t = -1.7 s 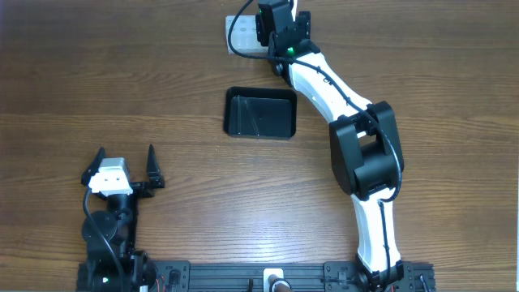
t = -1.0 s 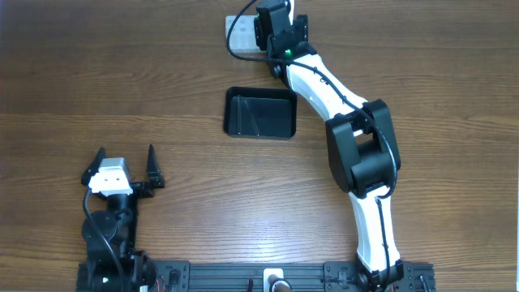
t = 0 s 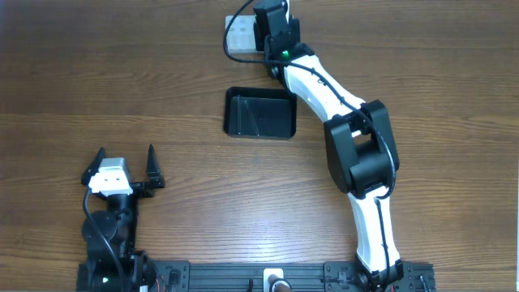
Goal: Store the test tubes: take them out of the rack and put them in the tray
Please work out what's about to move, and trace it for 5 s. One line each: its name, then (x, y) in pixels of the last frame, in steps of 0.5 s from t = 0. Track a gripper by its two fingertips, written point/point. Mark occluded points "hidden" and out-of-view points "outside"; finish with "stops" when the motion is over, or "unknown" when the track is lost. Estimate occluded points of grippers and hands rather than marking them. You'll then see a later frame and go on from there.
clear test tube: hidden hidden hidden hidden hidden hidden hidden (275, 110) (272, 107) (268, 116) (267, 118)
right gripper: (275, 27)/(280, 27) (274, 27)/(279, 27) (273, 27)/(278, 27) (272, 26)/(277, 26) (273, 24)/(278, 24) (274, 38)/(279, 38) (273, 80)/(278, 80) (273, 99)/(278, 100) (271, 97)/(276, 97) (268, 106)/(272, 107) (265, 109)/(270, 110)

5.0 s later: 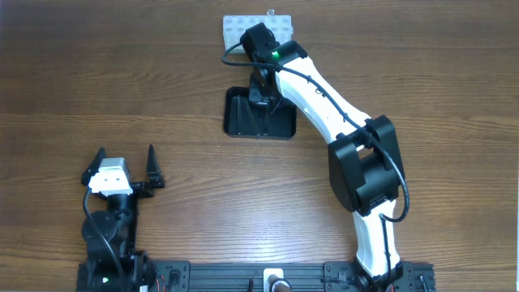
right gripper: (265, 109)/(270, 110) (263, 113)/(268, 114) (261, 114)/(269, 115) (258, 105)/(268, 107) (256, 77)/(267, 79) (261, 42)/(273, 45) (263, 29)/(275, 28) (262, 24)/(274, 23) (261, 22)/(273, 19) stops

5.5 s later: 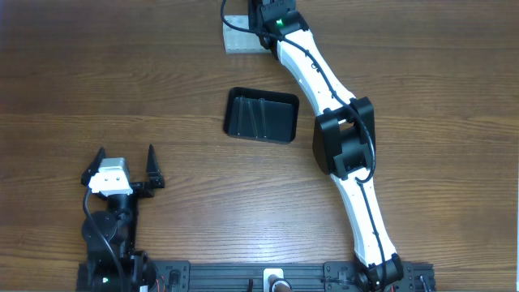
right gripper: (268, 15)/(273, 15) (268, 16)/(273, 15) (268, 16)/(273, 15) (268, 15)/(273, 15) (268, 13)/(273, 12) (268, 18)/(273, 18) (269, 43)/(274, 43) (271, 72)/(276, 72) (274, 92)/(279, 93) (275, 98)/(280, 99) (275, 101)/(280, 102)

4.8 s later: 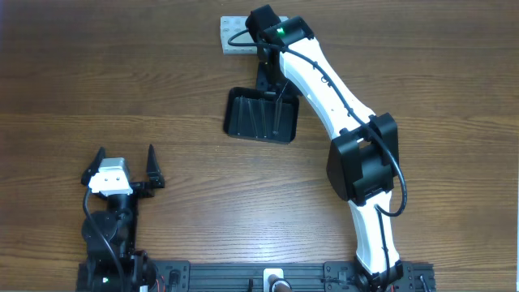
clear test tube: (277, 115) (277, 117) (277, 118) (277, 118) (281, 120) (286, 121) stops
right gripper: (276, 101)/(281, 101) (275, 102)/(280, 102) (274, 102)/(279, 103) (274, 103)/(279, 104) (269, 104)/(277, 105) (272, 93)/(289, 95) (314, 98)/(346, 104) (348, 110)/(392, 118) (363, 115)/(414, 124) (370, 125)/(423, 133) (365, 140)/(414, 147)

